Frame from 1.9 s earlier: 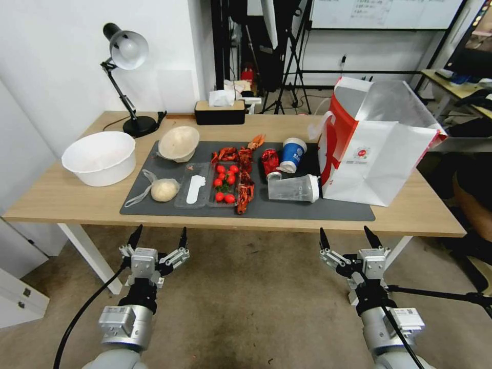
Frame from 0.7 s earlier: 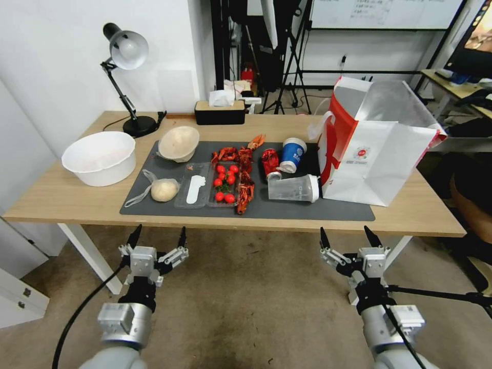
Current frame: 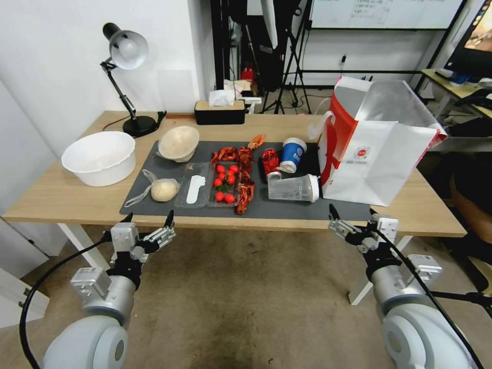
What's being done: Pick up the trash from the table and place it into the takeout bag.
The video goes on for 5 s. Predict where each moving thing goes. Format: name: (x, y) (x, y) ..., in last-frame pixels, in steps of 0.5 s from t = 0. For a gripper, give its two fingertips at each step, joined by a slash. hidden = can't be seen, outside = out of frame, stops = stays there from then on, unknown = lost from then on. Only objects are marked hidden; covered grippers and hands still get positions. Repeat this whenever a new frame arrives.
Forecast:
clear plastic cup with white lid: (294, 188) (294, 188) (294, 188) (294, 188) (294, 188) (294, 188) (294, 188) (286, 186) (280, 182) (280, 169) (280, 154)
robot's right gripper: (376, 201)/(336, 197) (341, 183)/(306, 182) (328, 174)/(295, 174) (314, 165)/(281, 166) (336, 174)/(301, 175) (330, 179)/(302, 180) (325, 183)/(300, 183) (314, 183)/(296, 184) (305, 184)/(294, 184) (297, 185)/(294, 185) (303, 164)/(300, 164)

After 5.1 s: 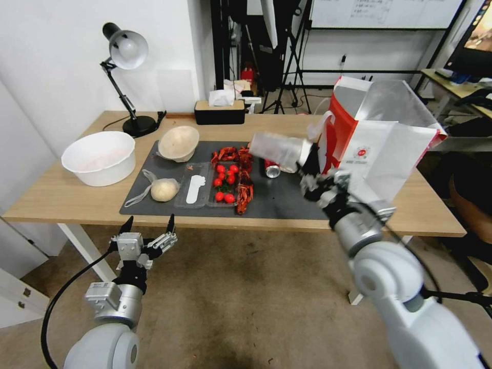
robot's right gripper: (311, 150)/(307, 151) (390, 74)/(386, 73) (421, 92)/(415, 91) (433, 82)/(405, 75) (385, 89)/(346, 91) (364, 166)/(321, 174) (367, 210)/(325, 213) (356, 226)/(316, 228) (348, 206)/(310, 207) (321, 181)/(288, 180) (302, 162)/(273, 161)

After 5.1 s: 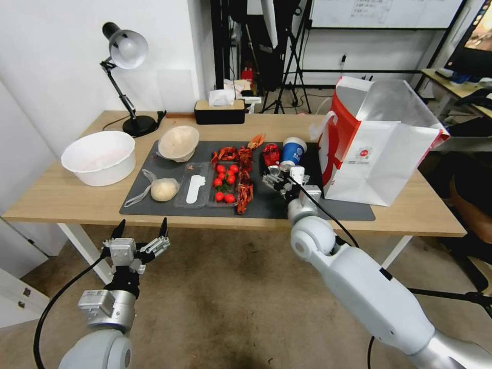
crushed red soda can: (271, 161) (271, 161) (272, 160) (274, 147) (303, 89) (395, 54) hidden hidden hidden hidden hidden
robot's right gripper: (299, 161)/(270, 160) (292, 161)/(264, 161) (285, 162)/(266, 162) (282, 159)/(267, 159) (308, 86)/(290, 83) (415, 66)/(392, 61) (413, 85)/(382, 78) (397, 56)/(358, 46) (345, 117)/(306, 129) (342, 191)/(303, 201) (347, 225)/(309, 231)

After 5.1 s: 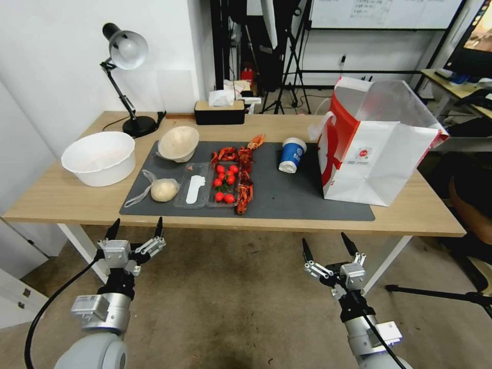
blue paper cup: (292, 155) (292, 155) (292, 155) (292, 155) (292, 155) (292, 154) (290, 152) (291, 151) (286, 132) (276, 101) (339, 83)
robot's right gripper: (347, 227)/(309, 233) (347, 226)/(309, 232) (350, 209)/(312, 209) (318, 161)/(286, 159) (312, 153)/(283, 150) (305, 154)/(279, 151) (301, 156)/(283, 154) (296, 155)/(290, 155) (288, 145)/(287, 145) (282, 104)/(280, 104) (364, 67)/(361, 67)

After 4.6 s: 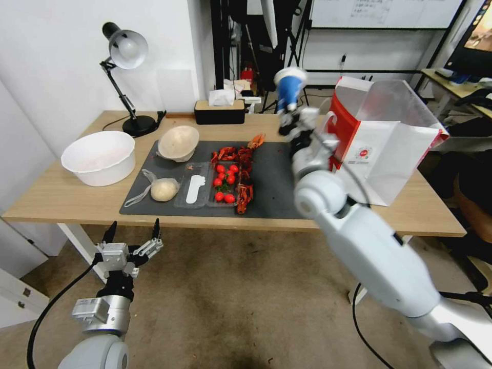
blue paper cup: (289, 88) (352, 82) (389, 78) hidden hidden hidden hidden hidden hidden hidden hidden
robot's left gripper: (127, 218)/(167, 216) (131, 220)/(171, 218) (131, 220)/(171, 218) (132, 220)/(172, 219) (132, 220)/(172, 218) (130, 219)/(170, 218) (129, 217)/(170, 216) (132, 217)/(172, 217) (133, 218)/(172, 218) (133, 220)/(173, 220) (142, 209)/(178, 210)
robot's right gripper: (296, 94)/(294, 93) (372, 71)/(369, 71) (396, 90)/(383, 86) (414, 89)/(381, 79) (413, 57)/(372, 40) (348, 95)/(307, 104) (341, 172)/(299, 183) (352, 215)/(312, 219) (359, 219)/(319, 222) (356, 226)/(317, 227) (357, 228)/(318, 228)

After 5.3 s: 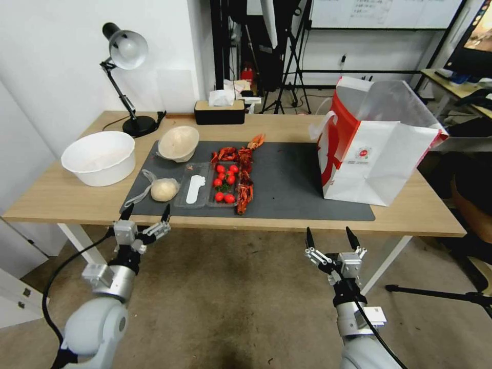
bun in clear plastic bag: (161, 190) (161, 190) (161, 189) (161, 189) (162, 181) (177, 154) (223, 114) (294, 90) (335, 85) (357, 92) (379, 100)
robot's left gripper: (144, 199)/(178, 200) (158, 183)/(188, 186) (156, 184)/(185, 187) (159, 183)/(182, 186) (165, 182)/(172, 183) (180, 159)/(181, 160) (222, 111)/(223, 112) (290, 84)/(291, 85) (338, 77)/(340, 78) (382, 84)/(383, 85) (381, 84)/(390, 89)
robot's right gripper: (351, 221)/(313, 222) (351, 221)/(313, 222) (351, 222)/(313, 222) (351, 222)/(313, 222) (351, 221)/(313, 222) (351, 222)/(314, 222) (353, 221)/(315, 220) (354, 219)/(316, 218) (357, 218)/(318, 217) (358, 214)/(319, 213) (358, 212)/(319, 211)

